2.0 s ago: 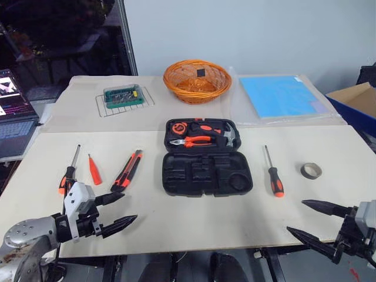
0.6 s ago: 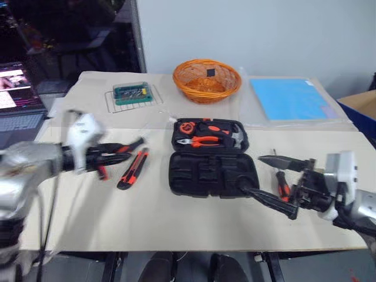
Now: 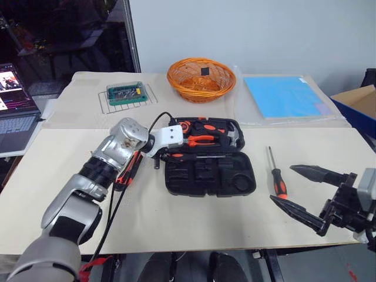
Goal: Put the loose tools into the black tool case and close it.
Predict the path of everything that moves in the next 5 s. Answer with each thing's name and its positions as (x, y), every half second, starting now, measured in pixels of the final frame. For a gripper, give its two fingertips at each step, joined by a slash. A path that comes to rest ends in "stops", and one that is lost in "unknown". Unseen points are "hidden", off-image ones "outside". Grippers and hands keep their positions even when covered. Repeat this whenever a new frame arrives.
black and orange cross screwdriver: (277, 176) (279, 175) (279, 176) (276, 175) (280, 176) (273, 172) (238, 142) (220, 161) (214, 166) stops
orange voltage tester pen: hidden (100, 165) (102, 166) (101, 169) (102, 167) (96, 169) (89, 173) (93, 169) stops
orange and black utility knife: (129, 170) (132, 169) (133, 169) (132, 170) (133, 170) (129, 171) (122, 173) (126, 170) stops
roll of black tape: (315, 173) (317, 173) (316, 174) (313, 173) (316, 173) hidden (303, 166) hidden hidden hidden (307, 170)
black plastic tool case: (209, 159) (211, 158) (211, 159) (209, 159) (211, 159) (207, 158) (200, 157) (205, 157) (203, 159) stops
left gripper: (181, 155)/(181, 160) (188, 154)/(188, 160) (191, 155)/(192, 159) (192, 155)/(194, 159) (207, 148)/(211, 163) (209, 153)/(217, 173) (178, 168)/(182, 188) (162, 169)/(170, 189) (164, 167)/(173, 186) (164, 167)/(173, 186) (140, 167)/(152, 181)
right gripper: (290, 167)/(270, 196) (288, 170)/(267, 198) (293, 164)/(269, 188) (300, 161)/(273, 177) (304, 168)/(277, 178) (284, 179)/(274, 184) (251, 143)/(247, 152) (233, 156)/(230, 163) (233, 164)/(230, 170) (214, 156)/(212, 160) (214, 158)/(211, 170)

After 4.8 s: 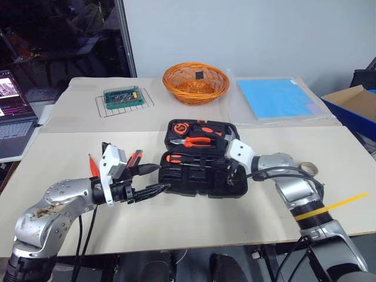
orange voltage tester pen: (94, 170) hidden (94, 166) (125, 149) (189, 160) (187, 169) stops
left gripper: (161, 166)/(171, 185) (109, 169)/(123, 175) (89, 169)/(100, 169) (121, 150)/(127, 154) (180, 159)/(184, 164) (182, 166)/(186, 172) (188, 160)/(191, 164) (190, 156)/(192, 159) (184, 165)/(187, 167) (186, 166)/(188, 169) (191, 164)/(193, 167)
right gripper: (213, 162)/(211, 165) (216, 153)/(212, 178) (219, 146)/(214, 181) (232, 147)/(224, 181) (263, 163)/(250, 195) (280, 169)/(263, 200) (275, 168)/(258, 198) (269, 167)/(253, 197) (266, 168)/(251, 198) stops

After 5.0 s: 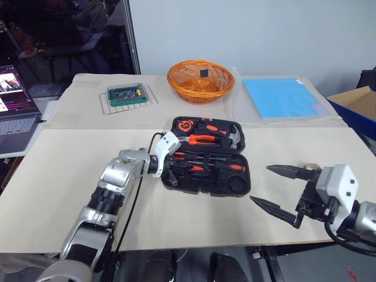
orange and black utility knife: (129, 169) (128, 170) (127, 171) (130, 169) (151, 162) (200, 176) (197, 179) (195, 182) (194, 184) stops
left gripper: (191, 164)/(193, 167) (176, 149)/(180, 153) (161, 134)/(168, 138) (123, 166)/(135, 169) (150, 159)/(159, 165) (192, 173)/(197, 185) (192, 174)/(196, 183) (191, 175)/(194, 181) (194, 175)/(196, 178) (209, 152)/(214, 179) (215, 151)/(221, 178)
right gripper: (266, 167)/(250, 197) (264, 167)/(248, 197) (262, 167)/(246, 197) (257, 164)/(243, 195) (256, 170)/(244, 203) (274, 180)/(259, 213) (274, 179)/(258, 211) (274, 179)/(258, 209) (283, 175)/(263, 199) (318, 172)/(299, 179) (304, 166)/(298, 181)

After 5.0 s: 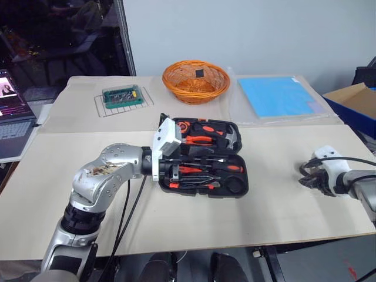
black and orange cross screwdriver: (216, 167) (214, 166) (212, 166) (214, 166) (214, 166) (213, 166) (213, 165) (212, 167) (211, 168) (211, 169) (208, 166)
orange voltage tester pen: (184, 169) (183, 169) (181, 169) (183, 169) (183, 169) (182, 169) (182, 169) (181, 170) (180, 169) (179, 169) (177, 167)
orange and black utility knife: (193, 184) (191, 184) (189, 184) (191, 184) (191, 184) (191, 184) (190, 183) (188, 185) (187, 185) (186, 184) (184, 182)
roll of black tape: (309, 169) (307, 168) (303, 167) (301, 168) (301, 167) (261, 164) (237, 173) (233, 184) (230, 187) (229, 188) (227, 185)
black plastic tool case: (203, 159) (202, 158) (200, 158) (201, 158) (201, 158) (201, 158) (201, 157) (200, 159) (199, 160) (198, 160) (196, 154)
left gripper: (215, 151)/(221, 178) (216, 149)/(223, 177) (215, 149)/(222, 176) (211, 152)/(218, 180) (208, 155)/(214, 184) (184, 163)/(188, 191) (170, 167)/(173, 194) (172, 165)/(176, 193) (168, 143)/(178, 161) (176, 129)/(180, 138) (170, 124)/(172, 131)
right gripper: (304, 166)/(298, 181) (306, 155)/(301, 169) (302, 149)/(297, 166) (307, 146)/(295, 164) (301, 152)/(292, 168) (260, 163)/(253, 174) (236, 172)/(230, 183) (231, 178)/(228, 193) (227, 164)/(224, 179) (240, 141)/(240, 146) (241, 132)/(242, 135)

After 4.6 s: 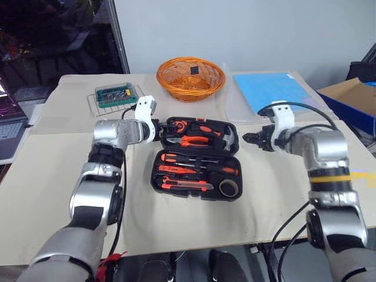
black and orange cross screwdriver: (210, 169) (207, 165) (204, 162) (202, 166) hidden hidden hidden hidden hidden hidden hidden
orange voltage tester pen: (179, 169) (176, 167) (174, 165) (171, 166) hidden hidden hidden hidden hidden hidden hidden
orange and black utility knife: (186, 184) (184, 182) (182, 179) (176, 181) hidden hidden hidden hidden hidden hidden hidden
roll of black tape: (229, 188) (226, 184) (224, 180) (219, 185) hidden hidden hidden hidden hidden hidden hidden
black plastic tool case: (198, 160) (196, 153) (193, 146) (191, 150) (188, 172) (185, 160) (181, 149) (179, 149) stops
left gripper: (178, 126)/(181, 135) (168, 124)/(170, 130) (157, 121)/(160, 126) (149, 128)/(151, 133) (131, 160)/(133, 177) (150, 165)/(151, 191) (172, 157)/(175, 181) (174, 161)/(178, 184) stops
right gripper: (243, 136)/(244, 139) (240, 131)/(241, 134) (236, 127)/(238, 130) (239, 140)/(240, 143) (249, 190)/(249, 193) (225, 172)/(225, 175) (215, 149)/(212, 155) (209, 154)/(196, 168) (203, 162)/(191, 170) (201, 163)/(192, 169) (199, 159)/(191, 167)

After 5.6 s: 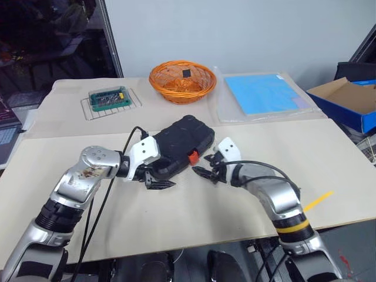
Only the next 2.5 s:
black plastic tool case: (177, 148) (175, 147) (176, 147) (174, 148) (171, 150) (169, 153)
right gripper: (204, 157)/(192, 168) (194, 160)/(193, 163) (194, 158)/(192, 160) (190, 150)/(188, 152) (188, 150)/(187, 153) (185, 152)/(184, 155)

